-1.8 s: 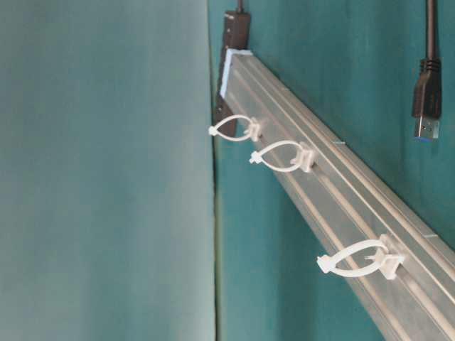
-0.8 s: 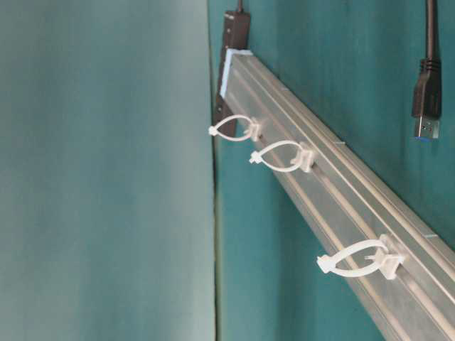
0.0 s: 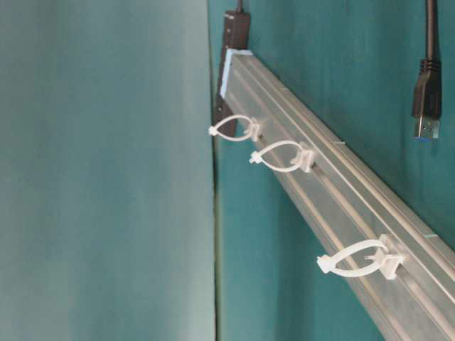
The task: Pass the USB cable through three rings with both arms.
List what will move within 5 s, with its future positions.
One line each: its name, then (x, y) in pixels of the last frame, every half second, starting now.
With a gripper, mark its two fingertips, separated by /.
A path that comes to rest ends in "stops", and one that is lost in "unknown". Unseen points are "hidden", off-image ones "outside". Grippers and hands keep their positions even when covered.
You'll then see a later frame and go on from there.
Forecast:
black USB cable: (429, 80) (429, 80) (429, 80) (429, 80) (429, 80) (429, 80) (429, 83) (348, 85) (246, 86) (169, 83) (130, 74)
right gripper: outside outside (321, 14)/(348, 0) (364, 15)/(396, 0) (398, 15)/(435, 0) (403, 15)/(447, 0) (432, 10)/(447, 3) (357, 12)/(364, 7) (253, 17)/(259, 10) (173, 20)/(178, 12) (128, 22)/(132, 14)

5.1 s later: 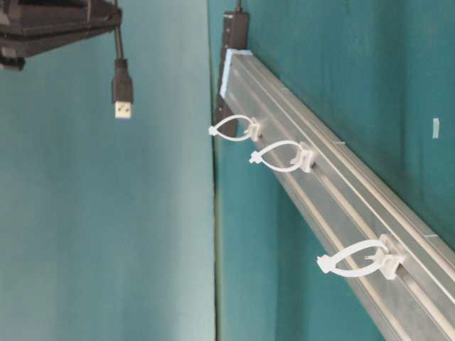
black USB cable: (122, 72) (106, 78) (138, 68) (160, 63) (180, 59) (190, 61) (201, 65) (213, 82) (217, 88) (222, 101) (224, 106)
right gripper: (118, 22)/(122, 15) (106, 50)/(109, 44) (135, 52)/(137, 45) (156, 49)/(158, 42) (175, 48)/(178, 41) (186, 53)/(188, 46) (197, 58)/(199, 52) (210, 77)/(212, 70) (213, 83)/(216, 76) (220, 98)/(223, 91) (223, 106)/(226, 98)
left gripper: outside outside outside outside (25, 291)/(33, 295) (23, 290)/(31, 294) (21, 289)/(29, 293) (21, 289)/(29, 293) (21, 289)/(29, 293) (16, 280)/(39, 283) (81, 226)/(99, 240)

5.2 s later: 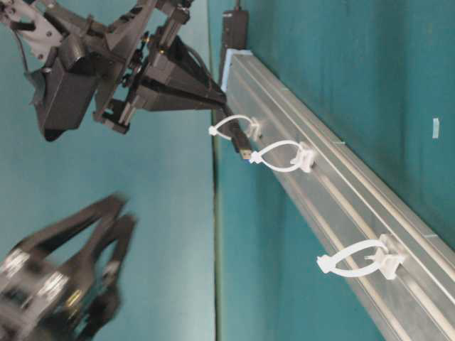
right gripper: (224, 107)/(227, 99) (225, 107)/(227, 100) (225, 108)/(228, 101) (226, 107)/(229, 100) (228, 107)/(231, 100) (227, 108)/(230, 100) (226, 108)/(229, 101) (225, 109)/(228, 101) (217, 117)/(229, 102) (199, 130)/(230, 100) (184, 122)/(218, 95)
left gripper: (119, 197)/(132, 217) (171, 166)/(179, 193) (223, 135)/(226, 169) (242, 124)/(239, 159) (252, 118)/(245, 153) (259, 122)/(250, 154) (264, 135)/(256, 152) (259, 138)/(253, 147) (250, 142)/(247, 150) (245, 151)/(242, 158) (257, 167)/(253, 175)

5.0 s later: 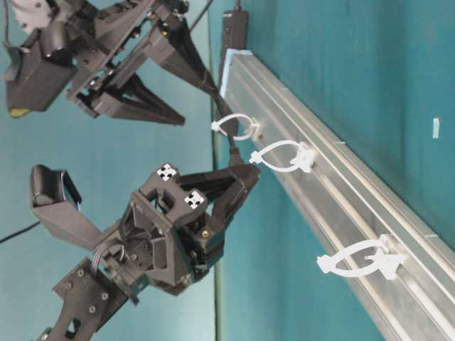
black USB cable: (223, 114) (223, 116) (223, 117) (223, 117) (223, 118) (225, 121) (232, 121) (239, 117) (241, 115) (247, 117) (250, 120)
right gripper: (184, 121)/(218, 95) (181, 139)/(219, 113) (199, 151)/(236, 124) (220, 149)/(246, 132) (231, 144)/(238, 139) (234, 144)/(241, 138) (240, 137)/(248, 131) (248, 129)/(255, 122) (250, 126)/(258, 119) (258, 126)/(266, 119) (263, 128)/(270, 121)
left gripper: (257, 167)/(253, 175) (252, 168)/(249, 176) (247, 167)/(244, 175) (245, 166)/(242, 174) (245, 167)/(242, 175) (246, 179)/(245, 197) (228, 219)/(232, 249) (194, 258)/(203, 284) (182, 275)/(193, 298) (177, 286)/(190, 307) (175, 289)/(188, 310)

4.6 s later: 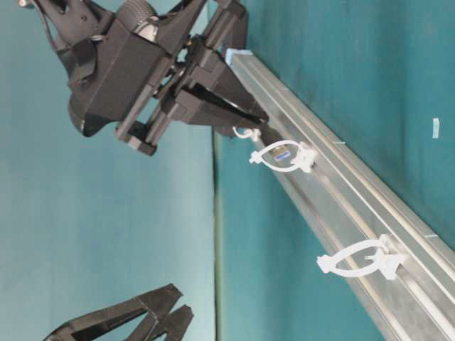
black USB cable: (248, 118) (251, 121) (253, 123) (255, 127) (256, 133) (258, 139) stops
right gripper: (260, 126)/(268, 119) (263, 128)/(271, 121) (266, 131)/(274, 124) (269, 136)/(277, 128) (270, 144)/(280, 137) (271, 153)/(282, 145) stops
left gripper: (176, 288)/(190, 309) (174, 289)/(188, 310) (173, 290)/(186, 311) (177, 282)/(191, 304) (192, 259)/(208, 283) (206, 235)/(225, 262) (237, 189)/(254, 221) (266, 155)/(280, 193) (283, 152)/(294, 192) (291, 151)/(295, 191) (296, 157)/(295, 182)

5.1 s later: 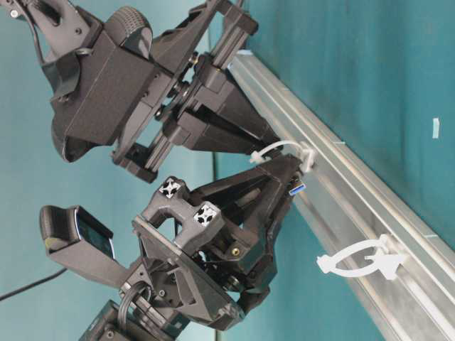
black USB cable: (257, 139) (257, 139) (260, 149) (264, 157) (266, 159) (265, 158) (266, 158) (267, 160) (264, 161) (269, 162) (276, 163)
right gripper: (272, 153)/(282, 146) (271, 154)/(282, 146) (248, 169)/(280, 142) (232, 183)/(282, 140) (250, 194)/(304, 147) (272, 196)/(313, 164) (287, 195)/(311, 180) (291, 200)/(301, 193) (288, 201)/(298, 195) (293, 199)/(304, 193) (301, 199)/(313, 192)
left gripper: (296, 158)/(294, 179) (298, 159)/(295, 181) (305, 185)/(303, 205) (313, 208)/(311, 225) (316, 209)/(314, 228) (315, 208)/(312, 226) (315, 208)/(313, 226) (317, 209)/(314, 228) (261, 229)/(283, 257) (203, 297)/(236, 314) outside

